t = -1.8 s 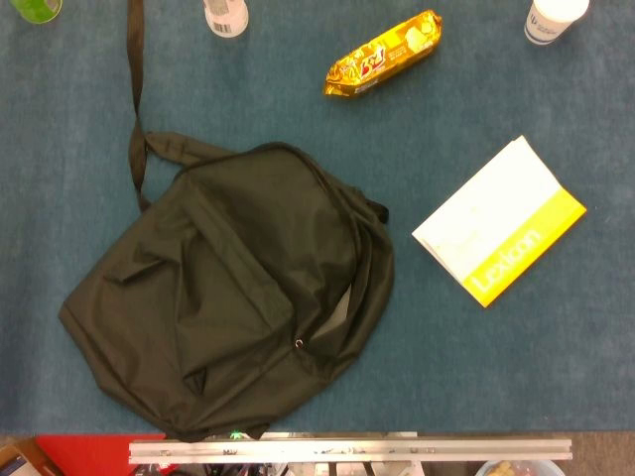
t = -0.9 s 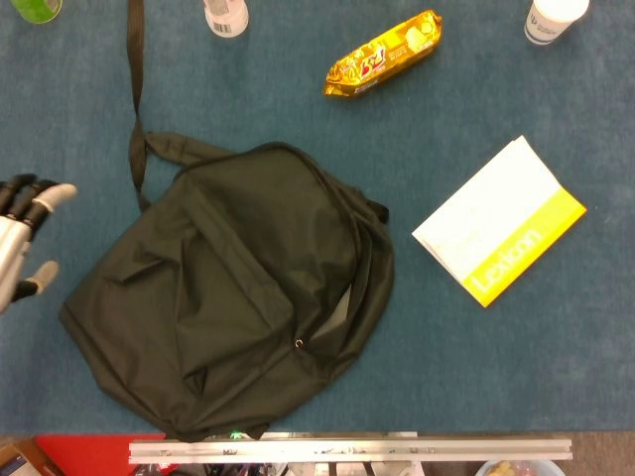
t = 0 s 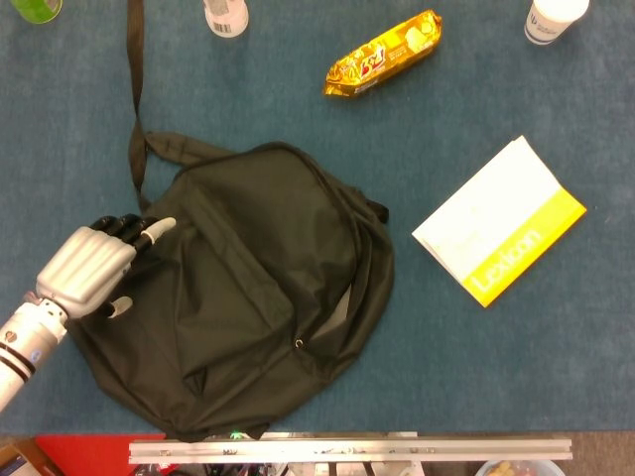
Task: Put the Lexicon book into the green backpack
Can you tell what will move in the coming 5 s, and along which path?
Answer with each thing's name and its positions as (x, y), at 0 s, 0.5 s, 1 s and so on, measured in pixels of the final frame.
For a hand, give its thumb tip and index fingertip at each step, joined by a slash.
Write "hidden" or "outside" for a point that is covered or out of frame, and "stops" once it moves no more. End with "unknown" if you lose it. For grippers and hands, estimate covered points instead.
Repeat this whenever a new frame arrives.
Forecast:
dark green backpack: (232, 288) (232, 288) (232, 289) (243, 281) (247, 240) (253, 217) (251, 217) (251, 217) (251, 217) (251, 216) (250, 199)
left hand: (129, 300)/(174, 221) (113, 302)/(150, 219) (118, 284)/(140, 239) (133, 248)/(153, 215) (153, 174)/(159, 170) (191, 117)/(196, 113) (157, 118)/(186, 66) (134, 209)/(166, 160) (145, 293)/(195, 222) (167, 318)/(222, 249) (162, 285)/(211, 212)

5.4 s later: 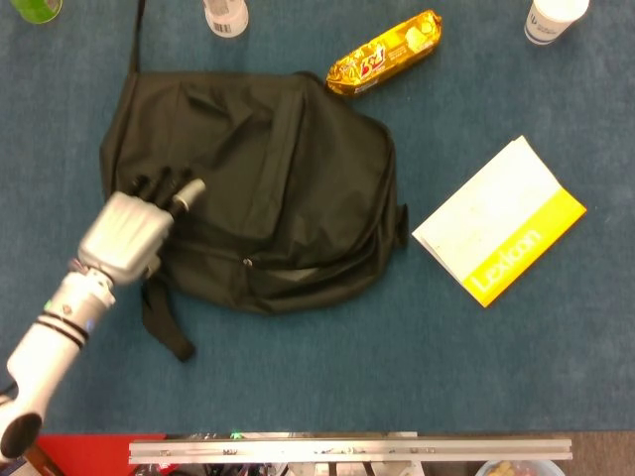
dark green backpack: (249, 186) (239, 171) stops
white and yellow Lexicon book: (500, 222) (500, 222) (500, 222) (500, 222) (500, 222) (500, 222) (492, 217) (467, 201) (443, 186) (446, 172) (485, 143)
left hand: (158, 261)/(202, 184) (95, 192)/(116, 103) (86, 211)/(94, 116) (82, 239)/(86, 144) (78, 260)/(81, 167) (77, 265)/(79, 172) (77, 266)/(79, 172) (77, 266)/(78, 171) (77, 266)/(76, 171) (76, 261)/(77, 165) (103, 256)/(123, 170)
right hand: outside outside (633, 233)/(622, 155) (612, 248)/(585, 172) (578, 261)/(536, 190) (556, 255)/(516, 194) (543, 239)/(511, 190) (520, 216)/(496, 181) (493, 197)/(477, 175) (496, 177)/(483, 157) (544, 145)/(533, 118)

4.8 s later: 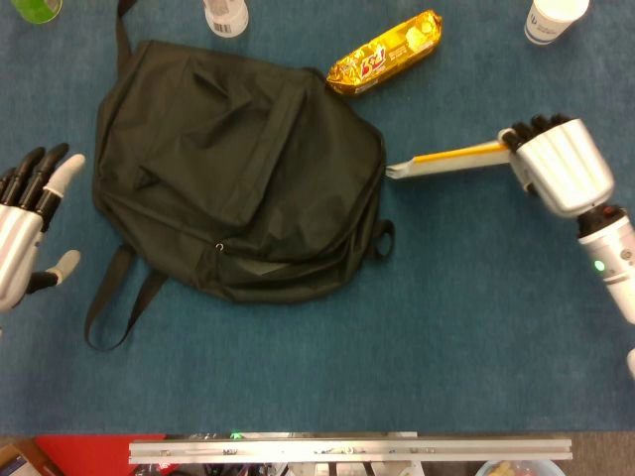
white and yellow Lexicon book: (459, 159) (524, 120) (563, 102) (573, 102) (580, 102) (586, 100) (591, 98) (595, 97) (583, 106) (546, 131) (485, 159)
left hand: (76, 253)/(81, 157) (142, 261)/(186, 189) (208, 266)/(260, 203) (253, 263)/(307, 203) (278, 270)/(336, 209) (293, 260)/(348, 192) (302, 261)/(355, 190) (306, 253)/(354, 179) (297, 219)/(330, 153) (269, 184)/(283, 146) (251, 169)/(259, 142)
right hand: (513, 163)/(501, 138) (590, 118)/(581, 89) (633, 105)/(628, 75) (633, 107)/(633, 75) (633, 108)/(633, 75) (633, 106)/(633, 73) (633, 105)/(633, 72) (633, 104)/(633, 72) (629, 111)/(627, 79) (613, 129)/(606, 100) (556, 151)/(545, 124)

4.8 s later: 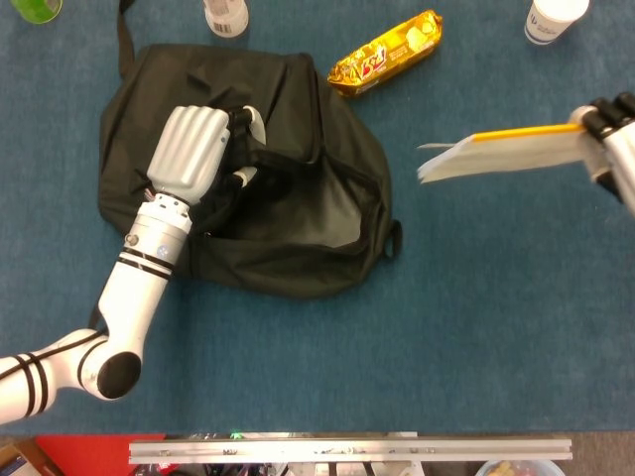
white and yellow Lexicon book: (509, 151) (449, 171) (391, 174) (346, 168) (326, 175) (333, 182) (342, 185) (333, 183) (313, 191) (295, 197) (283, 198)
left hand: (254, 170)/(263, 143) (247, 169)/(254, 141) (245, 172)/(252, 143) (245, 171)/(252, 140) (243, 166)/(249, 133) (236, 166)/(242, 135) (231, 171)/(237, 140) (230, 177)/(237, 146) stops
right hand: (583, 145)/(573, 117) (515, 161)/(501, 134) (454, 165)/(438, 140) (407, 158)/(388, 134) (373, 169)/(354, 146) (375, 188)/(358, 174) (377, 196)/(361, 185) (363, 193)/(348, 181) (343, 202)/(327, 190) (324, 206)/(307, 195) (307, 207)/(290, 194)

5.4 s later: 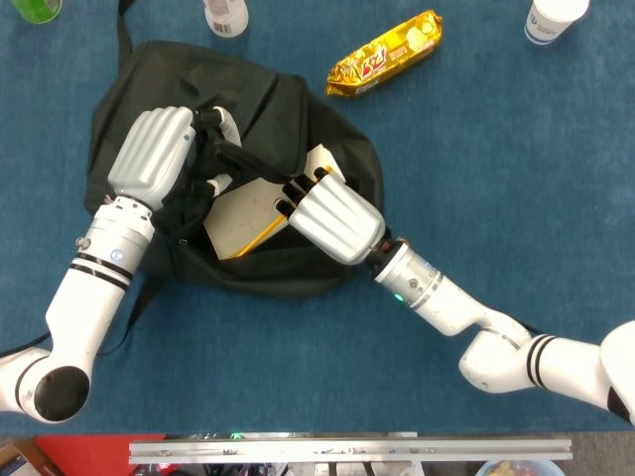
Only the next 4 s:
dark green backpack: (233, 171) (234, 173) (235, 174) (235, 175) (236, 177) (237, 180) (235, 184) (239, 190) (240, 191)
white and yellow Lexicon book: (274, 203) (275, 205) (277, 205) (278, 205) (280, 208) (282, 212) (283, 214) stops
left hand: (229, 178)/(237, 146) (229, 179)/(237, 146) (227, 179)/(235, 146) (224, 180)/(232, 147) (230, 200)/(251, 152) (247, 238)/(283, 166) (275, 296)/(315, 209) (278, 271)/(304, 169) (191, 228)/(205, 129)
right hand: (295, 215)/(277, 204) (303, 216)/(284, 205) (323, 214)/(289, 188) (350, 212)/(301, 166) (420, 191)/(372, 131) (513, 161)/(474, 91) (584, 141)/(561, 61) (602, 137)/(582, 57) outside

